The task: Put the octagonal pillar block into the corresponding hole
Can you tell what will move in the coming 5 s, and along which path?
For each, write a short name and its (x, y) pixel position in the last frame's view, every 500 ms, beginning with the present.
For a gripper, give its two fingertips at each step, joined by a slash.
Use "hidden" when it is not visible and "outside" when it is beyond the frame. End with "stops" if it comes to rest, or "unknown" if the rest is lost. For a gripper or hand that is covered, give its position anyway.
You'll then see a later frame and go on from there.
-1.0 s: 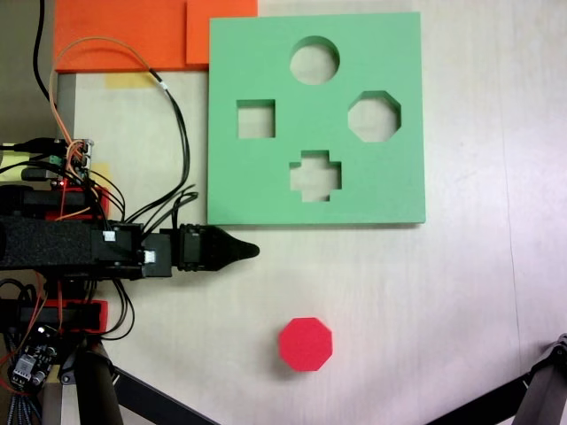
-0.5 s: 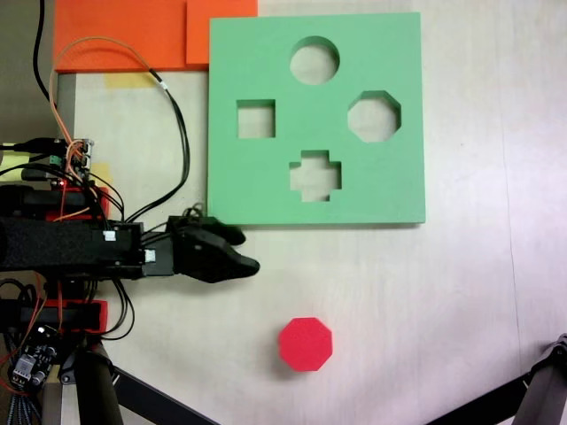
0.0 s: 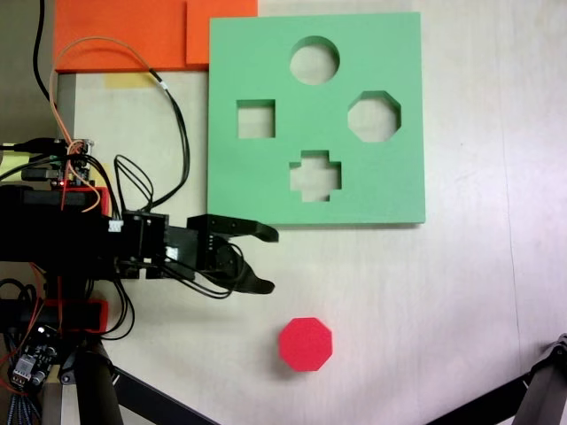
red octagonal pillar block: (305, 344) (305, 344) (305, 344) (305, 345) (307, 347) (309, 348) (321, 299) (341, 215) (359, 143) (371, 116) (379, 104)
gripper: (277, 286)/(279, 253) (281, 346)/(290, 287) (301, 371)/(306, 313) (301, 384)/(306, 327) (311, 389)/(314, 332) (295, 378)/(312, 330) (307, 340)/(316, 292) (352, 239)/(344, 189) (396, 159)/(377, 114) (407, 124)/(381, 85) (416, 113)/(390, 75)

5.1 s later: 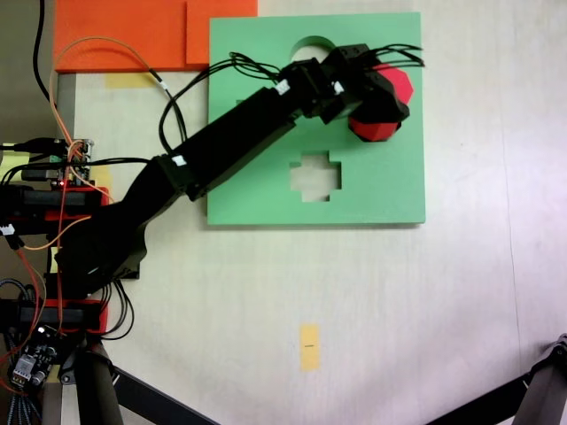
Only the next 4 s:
gripper: (415, 112)/(389, 74) (411, 114)/(389, 73) (408, 117)/(390, 74) (406, 121)/(390, 78) (401, 115)/(374, 66) (366, 193)/(326, 196) (339, 243)/(306, 250) (271, 261)/(247, 263) (255, 258)/(234, 261)

